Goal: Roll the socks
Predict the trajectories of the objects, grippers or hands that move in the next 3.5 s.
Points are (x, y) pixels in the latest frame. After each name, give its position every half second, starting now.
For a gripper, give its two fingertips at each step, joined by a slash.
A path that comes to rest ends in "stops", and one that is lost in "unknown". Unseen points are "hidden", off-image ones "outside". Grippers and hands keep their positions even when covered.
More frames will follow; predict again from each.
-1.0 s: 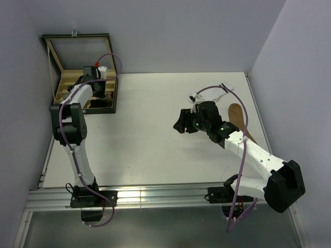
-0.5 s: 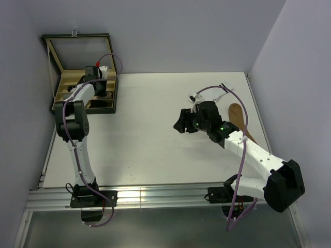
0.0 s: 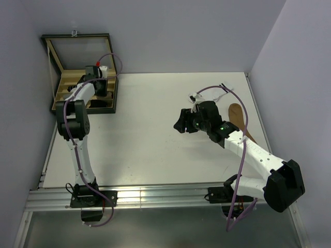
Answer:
robot's left gripper: (102, 94)/(106, 94) (93, 84)/(103, 85) (90, 87)/(101, 85) (54, 76)/(72, 70) (30, 98)/(57, 88) (21, 118)/(44, 103) (22, 120)/(43, 104) (24, 119)/(45, 103)
robot's right gripper: (174, 126)/(183, 125) (176, 125)/(185, 124) (178, 124)/(188, 122) (200, 105)/(213, 106) (244, 111)/(264, 117) (257, 124)/(275, 131) (247, 120)/(266, 126) (245, 120)/(264, 125)

